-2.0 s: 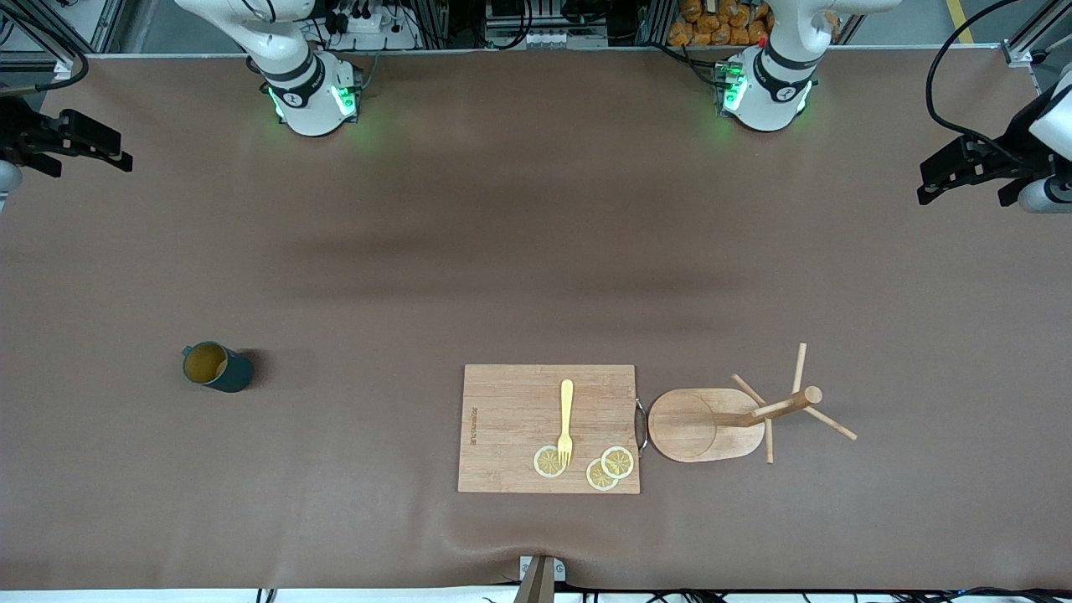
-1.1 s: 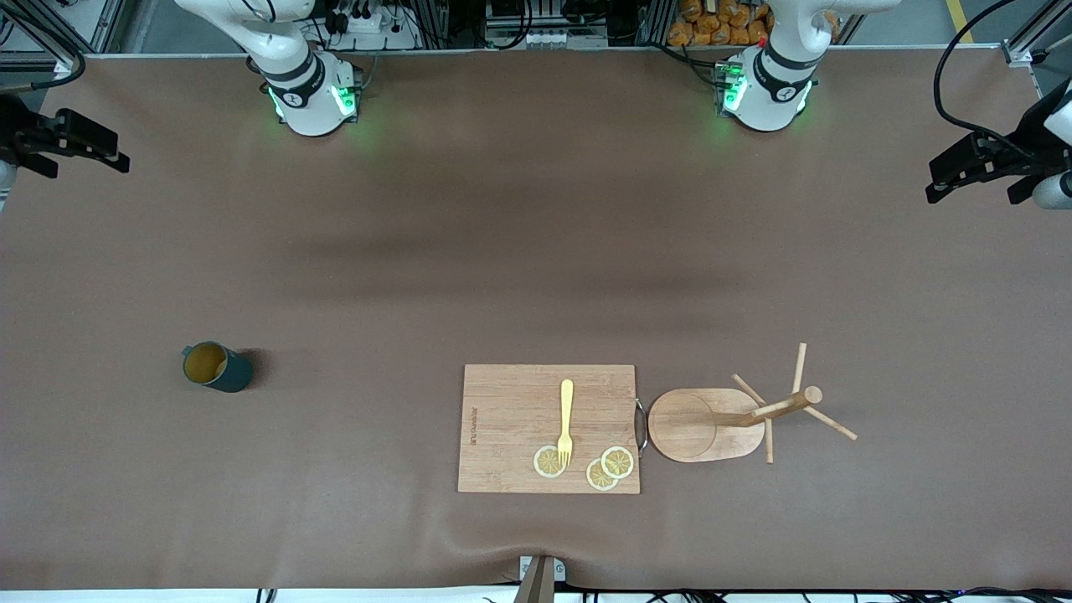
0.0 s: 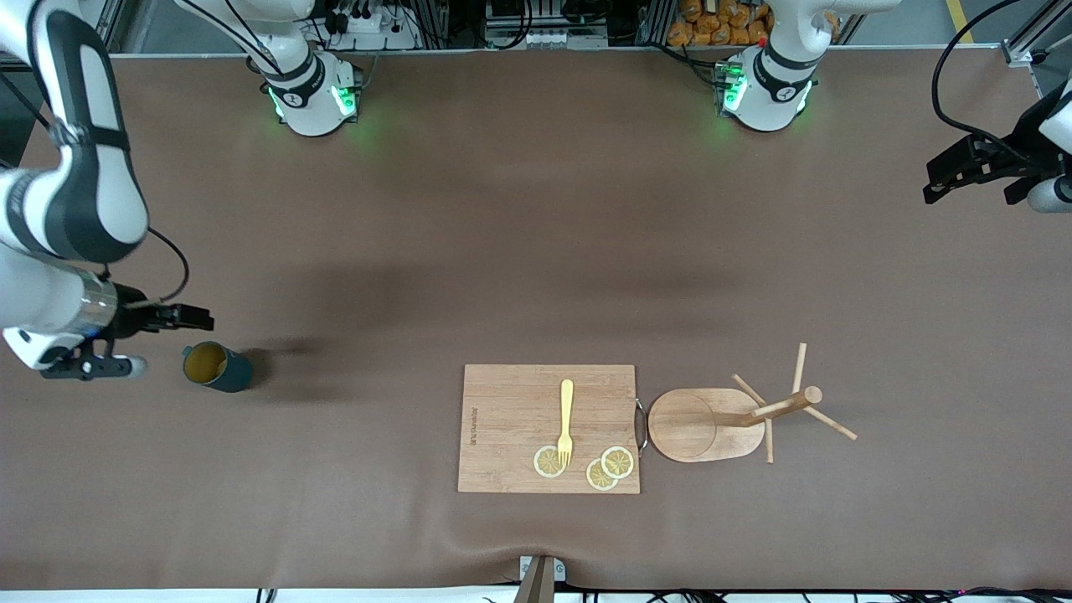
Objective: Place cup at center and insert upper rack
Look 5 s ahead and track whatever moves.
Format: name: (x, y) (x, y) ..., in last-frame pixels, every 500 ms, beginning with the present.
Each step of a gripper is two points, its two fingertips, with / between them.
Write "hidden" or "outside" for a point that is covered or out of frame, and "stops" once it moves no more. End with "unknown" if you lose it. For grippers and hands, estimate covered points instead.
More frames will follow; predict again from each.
dark teal mug: (216, 367) (216, 367) (216, 367) (218, 367) (225, 368) (276, 371) (359, 355) (460, 309) (507, 273) (526, 253) (536, 245)
robot's right gripper: (160, 328)/(210, 326) (191, 358)/(238, 357) (205, 365)/(250, 364) (221, 362)/(246, 360) (232, 358)/(234, 358) (283, 364)/(285, 363) (368, 343)/(371, 341) (460, 296)/(462, 295) (520, 251)/(522, 249) (537, 234)/(539, 233) (544, 231)/(546, 231)

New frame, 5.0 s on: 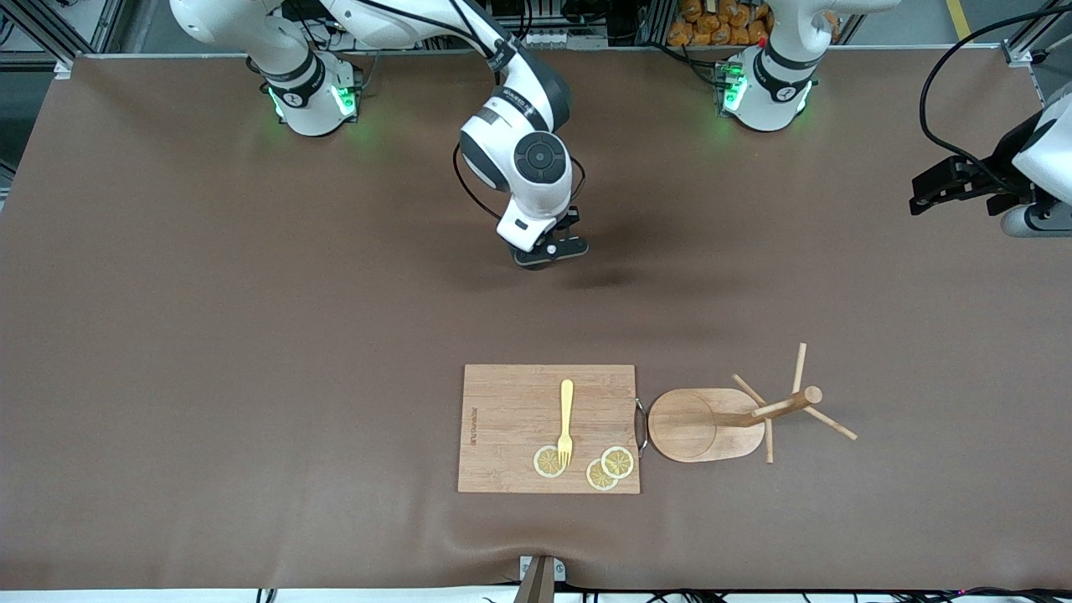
robot's left gripper: (914, 209)/(985, 209) (914, 209)/(985, 208) (906, 208)/(978, 208) (900, 208)/(972, 209) (872, 205)/(944, 203) (778, 197)/(845, 185) (620, 200)/(675, 174) (538, 200)/(576, 164) (516, 206)/(545, 172) (505, 217)/(532, 186) (494, 211)/(523, 182)
robot's right gripper: (544, 231)/(546, 231) (555, 228)/(557, 228) (556, 227)/(559, 226) (547, 224)/(573, 222) (495, 231)/(545, 219) (313, 261)/(376, 249) (138, 270)/(208, 260) (53, 267)/(126, 257) (34, 246)/(103, 241) (43, 241)/(110, 235) (45, 241)/(111, 235)

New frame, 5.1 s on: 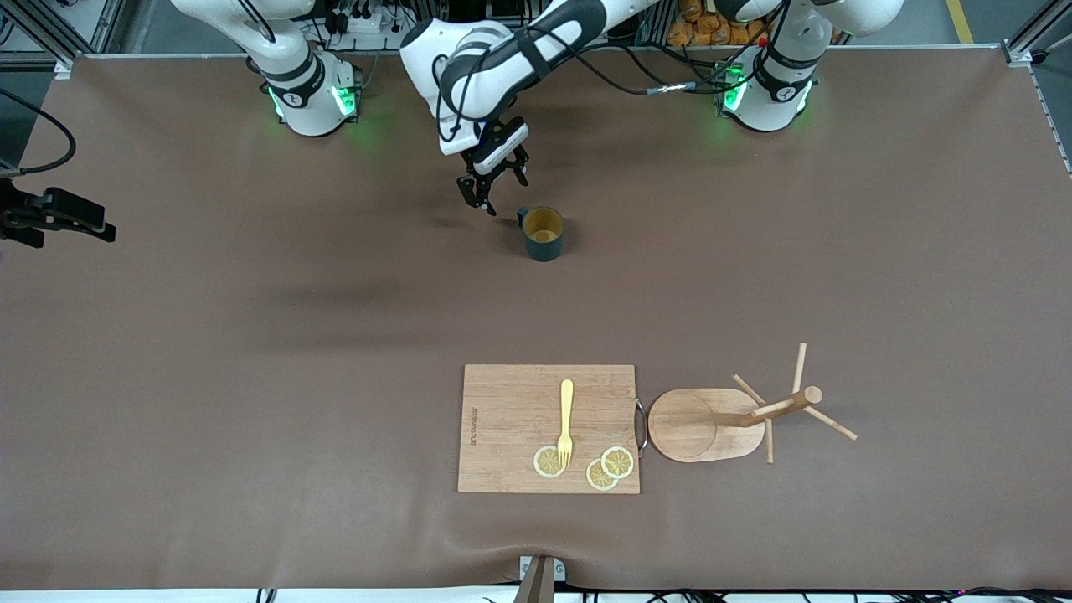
dark teal mug: (541, 233) (541, 233) (541, 233) (541, 233) (541, 233) (542, 234) (537, 238) (532, 245) (529, 253) (537, 266) (570, 298)
robot's left gripper: (494, 212)/(523, 184) (500, 223)/(527, 197) (511, 232)/(535, 205) (517, 233)/(537, 210) (525, 229)/(535, 217) (528, 227)/(533, 221) (518, 232)/(523, 226) (507, 236)/(512, 230) (503, 246)/(508, 239) (503, 250)/(508, 242) (530, 282)/(535, 272)
robot's right gripper: (45, 241)/(111, 235) (45, 241)/(111, 235) (28, 238)/(97, 232) (19, 234)/(90, 228) stops

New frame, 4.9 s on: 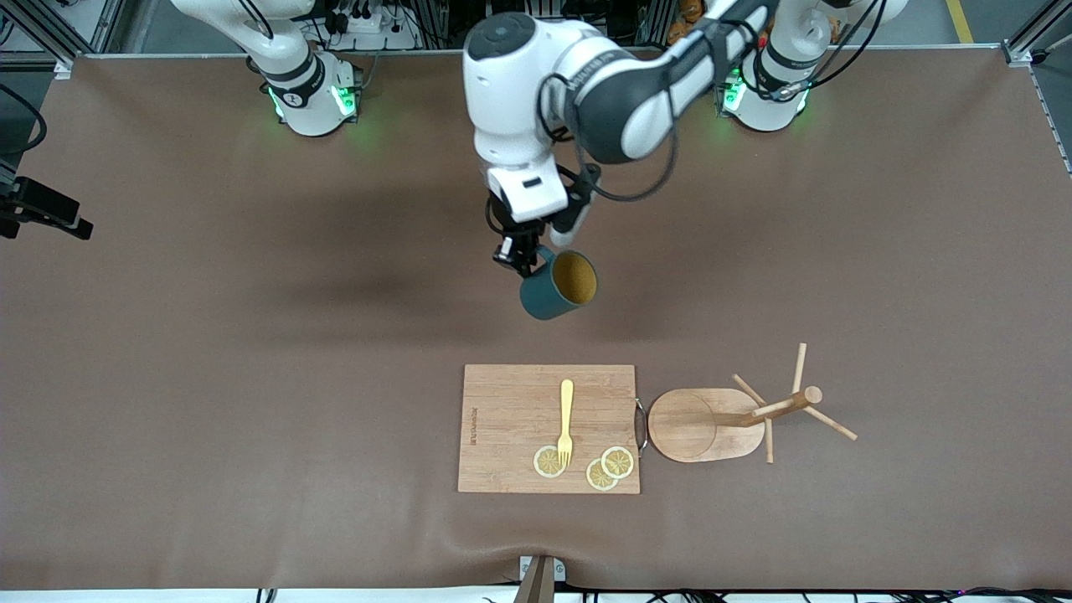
dark teal mug: (558, 285) (602, 330) (655, 365) (700, 396) (720, 425) (729, 446) (737, 447) (744, 445) (748, 441) (752, 436) (760, 433)
robot's left gripper: (523, 271)/(528, 262) (564, 311)/(568, 300) (623, 345)/(626, 333) (677, 376)/(677, 363) (707, 412)/(704, 398) (719, 435)/(714, 420) (719, 435)/(714, 421) (740, 438)/(734, 424) (749, 433)/(744, 419) (746, 428)/(742, 414) (765, 420)/(760, 407)
robot's right gripper: (19, 232)/(88, 233) (21, 233)/(89, 234) (22, 234)/(90, 235) (25, 234)/(93, 235) (29, 235)/(97, 235) (36, 236)/(104, 234) (37, 236)/(105, 234) (59, 236)/(126, 238) (67, 220)/(132, 224) stops

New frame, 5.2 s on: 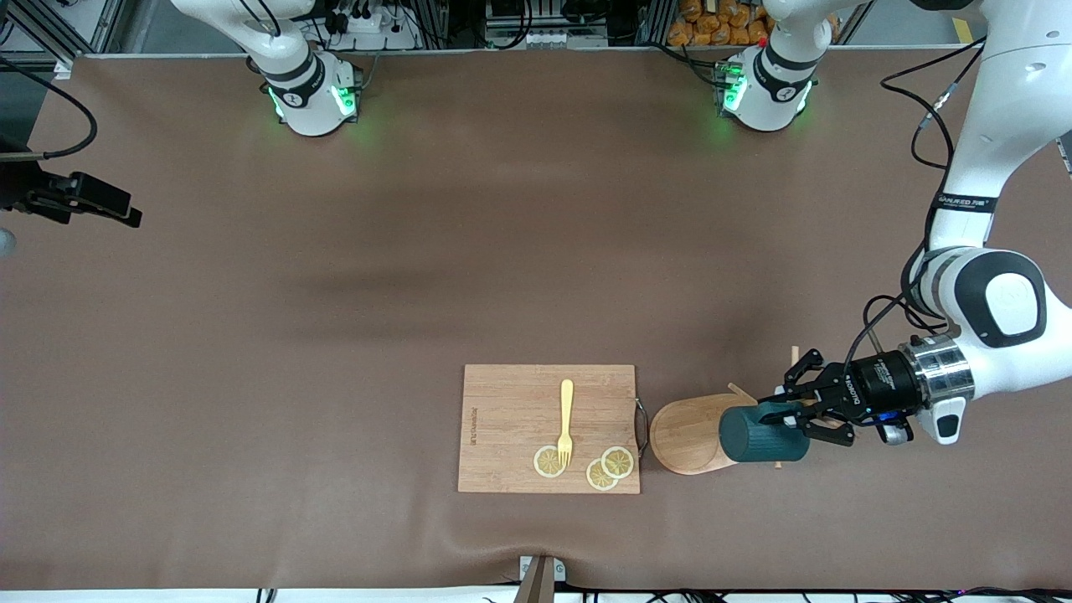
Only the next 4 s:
robot's left gripper: (765, 420)/(760, 407) (770, 429)/(761, 403) (799, 447)/(774, 386) (848, 437)/(813, 372) (880, 397)/(845, 337) (836, 341)/(836, 295) (806, 303)/(841, 271) (905, 269)/(963, 251) (932, 235)/(998, 220)
robot's right gripper: (72, 217)/(137, 220) (73, 217)/(138, 220) (73, 217)/(138, 220) (73, 217)/(138, 220) (73, 217)/(138, 220) (71, 213)/(136, 216) (64, 201)/(131, 205) (59, 199)/(126, 203) (37, 181)/(107, 184)

